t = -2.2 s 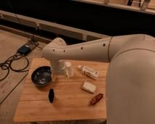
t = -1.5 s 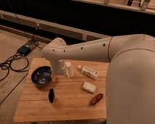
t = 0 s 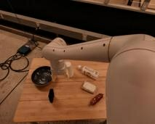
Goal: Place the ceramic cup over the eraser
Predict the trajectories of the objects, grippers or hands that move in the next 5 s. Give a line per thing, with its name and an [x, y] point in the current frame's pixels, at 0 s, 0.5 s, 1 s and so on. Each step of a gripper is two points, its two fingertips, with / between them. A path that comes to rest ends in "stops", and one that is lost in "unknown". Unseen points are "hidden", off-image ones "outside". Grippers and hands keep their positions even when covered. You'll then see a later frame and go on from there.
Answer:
white ceramic cup: [68, 69] [68, 69] [68, 69] [68, 69] [68, 69] [68, 69] [68, 69] [68, 70] [65, 71] [61, 74] [56, 78]
robot's right gripper: [53, 82]/[69, 80] [55, 81]/[69, 79] [56, 77]/[69, 74] [59, 72]/[72, 69] [61, 69]/[73, 66] [62, 68]/[73, 66] [63, 70]/[72, 68] [67, 68]/[68, 68] [64, 68]/[65, 68] [61, 71]/[62, 71] [56, 72]/[57, 72]

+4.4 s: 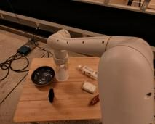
white ceramic cup: [62, 73] [57, 77] [52, 82] [50, 88] [50, 93] [51, 95] [51, 97] [50, 98] [51, 100] [52, 101] [53, 101]
robot's right gripper: [61, 71]/[62, 71] [57, 72]/[58, 72] [52, 77]/[53, 76] [50, 84]/[51, 84] [49, 89]/[50, 88] [50, 91]/[51, 91] [47, 95]/[48, 94] [46, 97]/[47, 96] [48, 96]/[49, 95] [46, 99]/[54, 94] [42, 103]/[60, 93]

